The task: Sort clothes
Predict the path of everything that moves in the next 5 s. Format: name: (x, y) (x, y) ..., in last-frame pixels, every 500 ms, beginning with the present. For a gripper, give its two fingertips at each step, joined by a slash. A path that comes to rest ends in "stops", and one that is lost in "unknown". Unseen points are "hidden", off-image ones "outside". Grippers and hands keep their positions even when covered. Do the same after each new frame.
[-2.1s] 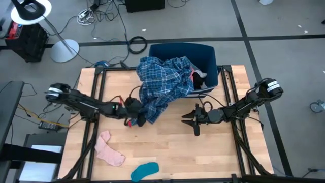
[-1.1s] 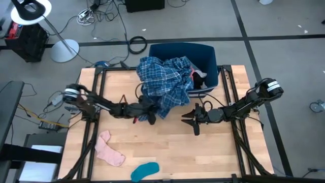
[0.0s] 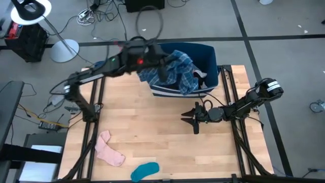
blue plaid shirt: (172, 72) (173, 73) (175, 74) (176, 74) (175, 74) (174, 73) (175, 73) (179, 73) (181, 72) stops
robot's left gripper: (175, 56)/(175, 56) (189, 61)/(190, 62) (193, 71)/(194, 71) (193, 70)/(194, 71) (192, 65)/(194, 68) (182, 60)/(184, 64) (171, 68)/(171, 69) (175, 78)/(175, 78) (179, 75)/(179, 75) (183, 71)/(184, 73) (174, 62)/(176, 65)

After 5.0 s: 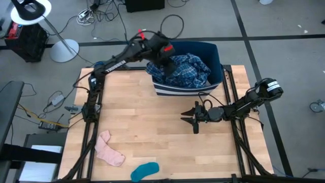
pink sock: (108, 150) (108, 150) (108, 150) (108, 150) (108, 150) (108, 150) (108, 150) (108, 150) (109, 150) (110, 140) (117, 115)
robot's left gripper: (174, 62)/(176, 65) (169, 75)/(169, 78) (154, 95)/(154, 99) (148, 107)/(148, 110) (134, 124)/(135, 127) (117, 137)/(119, 140) (106, 140)/(108, 142) (104, 139)/(106, 141) (106, 142)/(106, 142) (109, 134)/(109, 134) (119, 114)/(119, 114)

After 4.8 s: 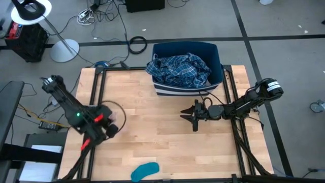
pink sock: (110, 125) (127, 102) (144, 91) (162, 80) (176, 73) (176, 78) (175, 77) (174, 75) stops
robot's left gripper: (113, 121)/(113, 121) (126, 96)/(126, 96) (145, 64)/(145, 64) (170, 52)/(170, 52) (181, 72)/(181, 72) (181, 78)/(181, 78) (179, 74)/(181, 76) (168, 73)/(169, 77) (164, 90)/(165, 95) (151, 108)/(153, 113) (145, 126)/(146, 131)

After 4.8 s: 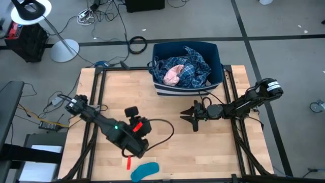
teal sock: (144, 171) (144, 171) (144, 171) (144, 171) (144, 171) (146, 167) (148, 162) (152, 144) (161, 106) (170, 68) (176, 65)
robot's left gripper: (146, 118)/(147, 123) (142, 132)/(143, 137) (142, 142)/(143, 146) (140, 147)/(140, 151) (143, 154)/(145, 158) (147, 162)/(149, 166) (146, 162)/(148, 165) (152, 146)/(152, 146) (155, 107)/(155, 107) (163, 64)/(163, 64) (175, 61)/(176, 62)
robot's right gripper: (180, 117)/(181, 113) (180, 116)/(181, 113) (180, 115)/(181, 111) (180, 115)/(181, 111) (181, 117)/(181, 114) (183, 128)/(182, 124) (185, 131)/(184, 127) (187, 135)/(186, 131) (188, 135)/(187, 131) (188, 133)/(187, 129) (189, 135)/(188, 131)

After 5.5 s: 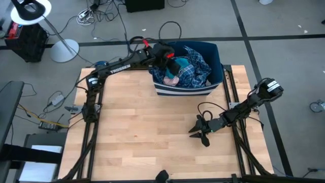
robot's left gripper: (174, 62)/(177, 64) (173, 69)/(175, 73) (171, 75)/(173, 79) (172, 90)/(172, 95) (163, 79)/(164, 84) (149, 88)/(149, 93) (142, 97)/(142, 101) (139, 105)/(139, 108) (137, 106)/(137, 109) (137, 108)/(137, 111) (132, 108)/(132, 112)
robot's right gripper: (190, 137)/(189, 133) (188, 132)/(187, 128) stops

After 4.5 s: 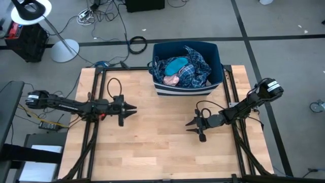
robot's left gripper: (137, 108)/(137, 111) (132, 108)/(132, 112) (128, 107)/(128, 111) stops
robot's right gripper: (186, 130)/(186, 126) (186, 131)/(186, 126) (186, 131)/(186, 126) (186, 130)/(185, 126) (191, 120)/(190, 116) (199, 113)/(199, 108) (201, 112)/(200, 108) (201, 109)/(201, 105) (202, 96)/(204, 93) stops

